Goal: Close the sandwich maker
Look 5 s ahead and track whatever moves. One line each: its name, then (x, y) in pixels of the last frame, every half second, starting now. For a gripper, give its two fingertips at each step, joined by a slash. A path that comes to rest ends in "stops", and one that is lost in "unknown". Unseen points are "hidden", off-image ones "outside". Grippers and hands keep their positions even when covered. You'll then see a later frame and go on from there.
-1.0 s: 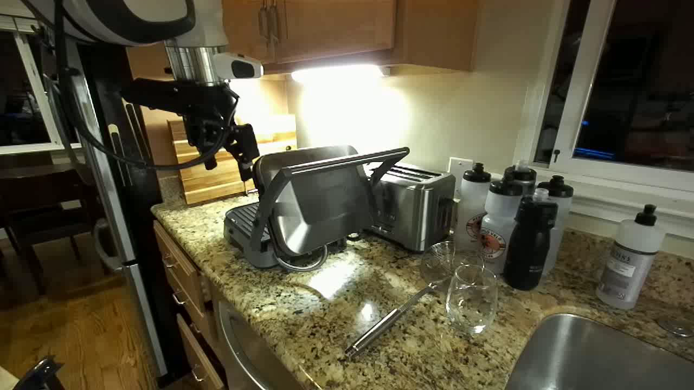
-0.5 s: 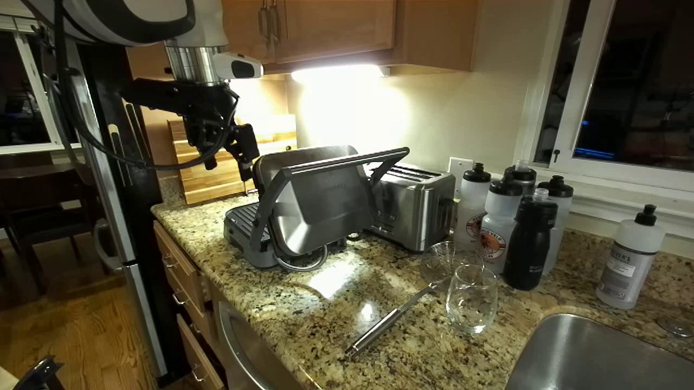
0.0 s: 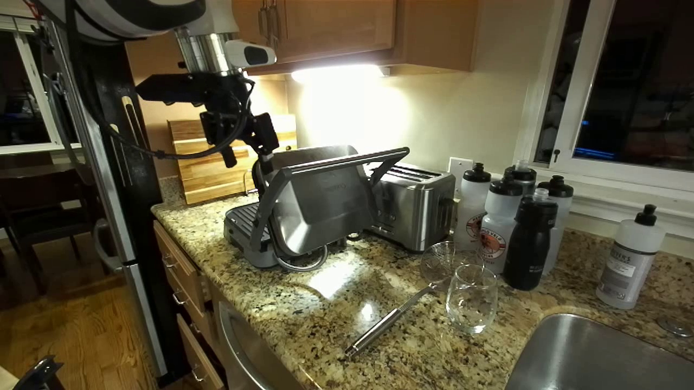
silver sandwich maker: (308, 208) (308, 208) (308, 208) (308, 208) (308, 208) (308, 208) (308, 208) (307, 207) (301, 204) (292, 204) (287, 209)
gripper: (266, 173)/(232, 167) (296, 147)/(265, 142) (333, 153)/(303, 151) (339, 155)/(309, 153) (352, 157)/(322, 155) (359, 171)/(335, 167) (358, 168)/(349, 167) (355, 165)/(348, 164) (338, 145)/(331, 144) (302, 127)/(296, 126) (270, 142)/(265, 140)

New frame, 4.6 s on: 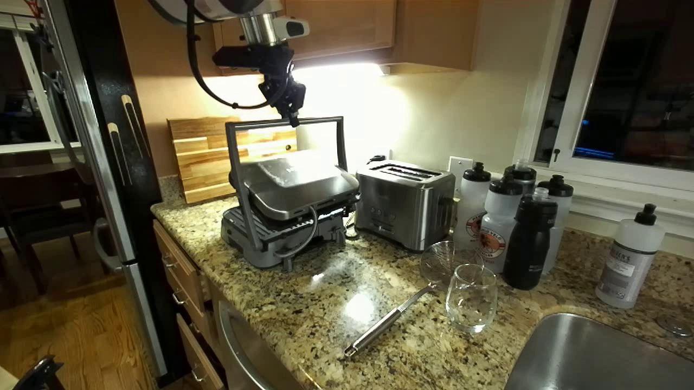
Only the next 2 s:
silver sandwich maker: (291, 204) (286, 210) (282, 217) stops
gripper: (295, 128)/(289, 126) (265, 148)/(260, 146) (253, 172)/(248, 170) (252, 176)/(246, 175) (258, 168)/(245, 165)

